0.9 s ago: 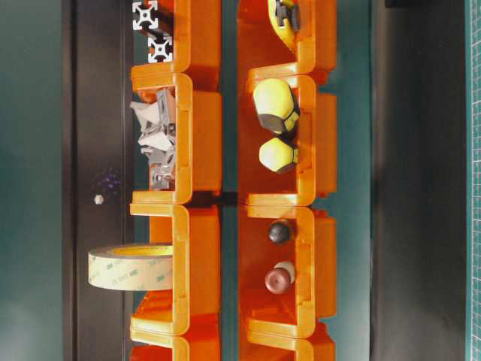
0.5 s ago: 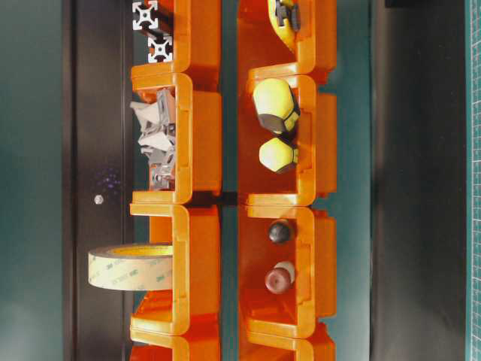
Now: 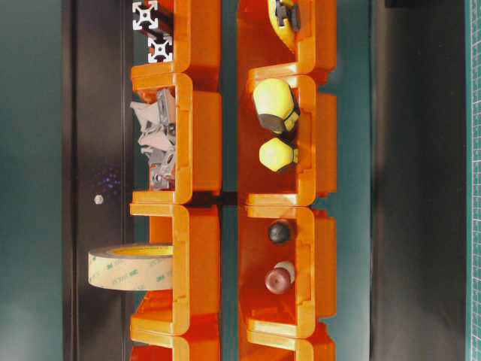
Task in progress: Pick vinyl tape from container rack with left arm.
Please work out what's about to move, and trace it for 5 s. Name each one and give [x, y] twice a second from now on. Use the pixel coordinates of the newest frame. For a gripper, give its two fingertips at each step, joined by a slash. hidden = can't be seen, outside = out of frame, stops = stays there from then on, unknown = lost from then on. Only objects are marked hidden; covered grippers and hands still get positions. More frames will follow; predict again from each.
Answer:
red vinyl tape roll: [153, 359] [153, 359] [153, 359] [153, 359] [98, 359] hidden [8, 309] [353, 277] [432, 257] hidden hidden
black robot gripper: outside outside outside outside outside outside outside [341, 280]/[372, 308] [421, 260]/[462, 285] [449, 247]/[479, 285] [422, 243]/[472, 293]

